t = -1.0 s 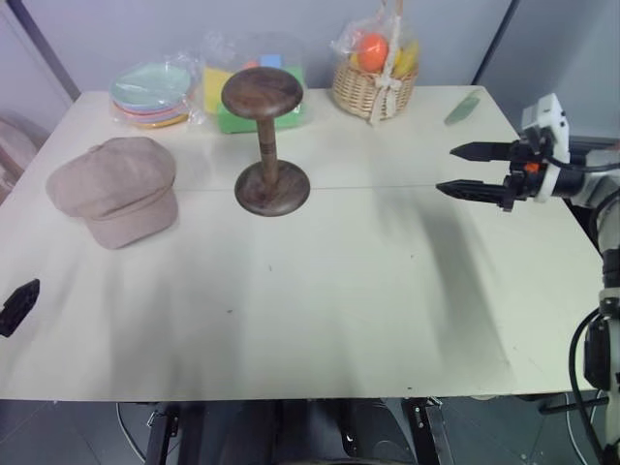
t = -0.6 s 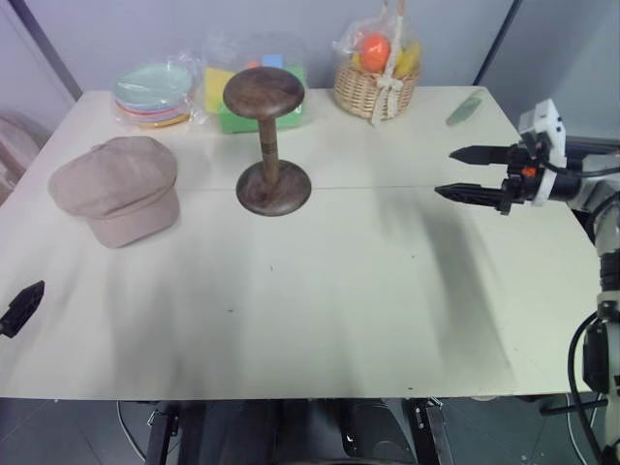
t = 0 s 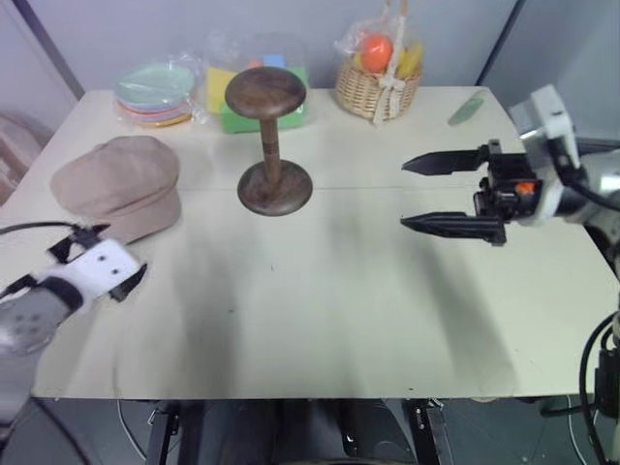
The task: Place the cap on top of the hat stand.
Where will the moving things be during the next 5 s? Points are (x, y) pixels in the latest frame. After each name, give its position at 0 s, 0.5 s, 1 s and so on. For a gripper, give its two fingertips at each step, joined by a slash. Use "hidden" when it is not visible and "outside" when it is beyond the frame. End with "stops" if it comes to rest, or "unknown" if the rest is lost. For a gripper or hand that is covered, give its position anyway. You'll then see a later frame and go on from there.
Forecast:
beige cap: (116, 189) (116, 189) (118, 186) (141, 75) (200, 48) (269, 109) (266, 118) (258, 121) (253, 121) (248, 121) (238, 122)
left gripper: (110, 225)/(147, 264) (134, 212)/(153, 231) (143, 206)/(148, 212) (135, 94)/(139, 100) (184, 67)/(188, 73) (241, 137)/(248, 149) (193, 151)/(221, 187) (144, 151)/(174, 192) (134, 145)/(158, 183) (124, 139)/(142, 175) (123, 133)/(142, 168)
right gripper: (401, 168)/(400, 221) (396, 164)/(391, 222) (400, 158)/(395, 219) (431, 135)/(418, 192) (461, 118)/(442, 174) (465, 123)/(442, 179) (430, 156)/(407, 210) (365, 166)/(345, 214) (307, 161)/(295, 198) (248, 157)/(244, 182) (247, 158)/(247, 178)

